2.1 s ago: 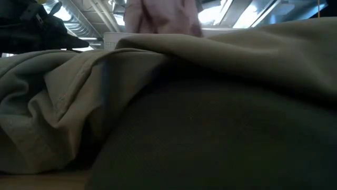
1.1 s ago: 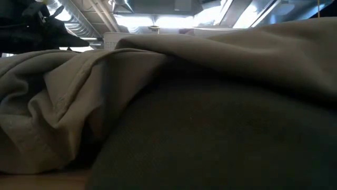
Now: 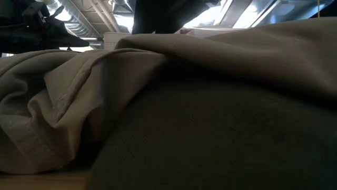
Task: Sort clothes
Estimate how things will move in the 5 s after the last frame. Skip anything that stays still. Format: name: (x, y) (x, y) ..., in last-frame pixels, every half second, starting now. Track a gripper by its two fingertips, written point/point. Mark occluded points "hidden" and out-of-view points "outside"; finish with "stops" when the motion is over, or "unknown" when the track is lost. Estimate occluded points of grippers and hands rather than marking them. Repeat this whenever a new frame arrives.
beige garment: (155, 84) (155, 83) (155, 73) (155, 60) (179, 39) hidden hidden hidden hidden hidden hidden
olive green sweater: (216, 132) (216, 132) (213, 131) (215, 129) (216, 127) (216, 127) (216, 127) (216, 127) (216, 127) (216, 127) (206, 130)
dark charcoal garment: hidden hidden hidden hidden (295, 92) (295, 92) (295, 92) (295, 92) (295, 92) (295, 92) (283, 91)
right gripper: (132, 55)/(150, 61) (162, 61)/(171, 63) (158, 87)/(163, 89) (160, 52)/(165, 53) outside outside outside (157, 8)/(165, 12) (165, 18)/(175, 21) outside (211, 92)/(227, 97)

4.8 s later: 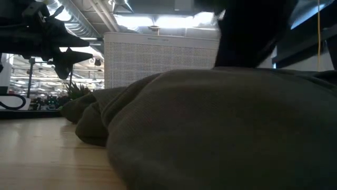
olive green sweater: (216, 127) (191, 133) (190, 133) (190, 132) (190, 132) (189, 132) (183, 131) (156, 125) (131, 116) (116, 94) (122, 89)
dark charcoal garment: (295, 92) (266, 90) (266, 90) (268, 90) (269, 90) (267, 90) (254, 91) (221, 83) (181, 71) (114, 45) (139, 53)
right gripper: (213, 82)/(232, 87) (208, 108)/(221, 111) (208, 108)/(219, 111) (188, 79)/(202, 83) (184, 63)/(198, 67) (210, 80)/(217, 82) (218, 106)/(223, 107) (200, 92)/(205, 94) (185, 82)/(191, 83) outside outside

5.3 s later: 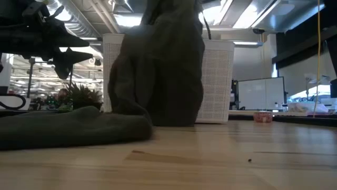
dark charcoal garment: (168, 63) (171, 71) (171, 71) (171, 72) (170, 77) stops
right gripper: outside (175, 25)/(180, 26) outside (202, 56)/(205, 58) (154, 71)/(158, 74) outside outside outside outside (147, 20)/(165, 25) (146, 19)/(164, 25)

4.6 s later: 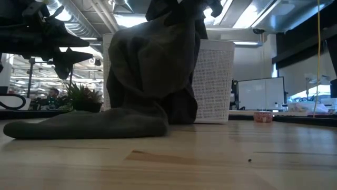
olive green sweater: (134, 85) (134, 85) (134, 85) (134, 85) (134, 86) (130, 88) (124, 92) (120, 91) (131, 75) (149, 71) (148, 73)
dark charcoal garment: (170, 77) (170, 77) (170, 77) (170, 77) (170, 77) (168, 77) (163, 77) (159, 75) (162, 70) (162, 63) (161, 60)
right gripper: (147, 20)/(165, 25) (146, 19)/(164, 25) (145, 19)/(163, 24) (143, 19)/(160, 26) (141, 31)/(156, 41) (153, 72)/(166, 84) (144, 77)/(152, 84) (136, 65)/(141, 69) (140, 2)/(145, 4) (163, 5)/(168, 5) (174, 27)/(181, 32)

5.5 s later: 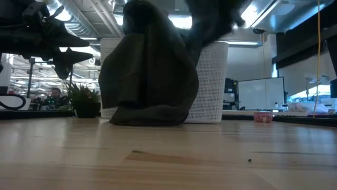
olive green sweater: (147, 74) (145, 74) (145, 52) (145, 24) (140, 58) (136, 64) (136, 64) (137, 57) (149, 29) (153, 33) (151, 32)
dark charcoal garment: (161, 58) (160, 58) (158, 45) (155, 29) (174, 32) (170, 36) (170, 36) (170, 36) (171, 37) stops
right gripper: (184, 50)/(194, 58) (168, 69)/(176, 75) (160, 40)/(166, 45) (155, 0)/(161, 3) (174, 22)/(180, 24) (170, 13)/(179, 16) (145, 24)/(156, 30) (127, 52)/(136, 61) (137, 15)/(141, 18) (146, 25)/(154, 28) (142, 20)/(153, 24)

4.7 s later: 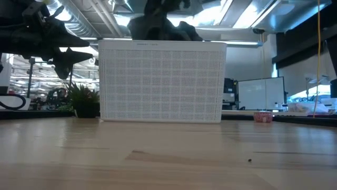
right gripper: (144, 25)/(155, 29) (141, 17)/(151, 21) (169, 9)/(177, 18) (196, 14)/(198, 27) (225, 13)/(222, 28) (249, 14)/(243, 29) (264, 19)/(257, 33) (266, 35)/(259, 48) (271, 20)/(260, 32) (272, 28)/(261, 41) (273, 33)/(262, 46)

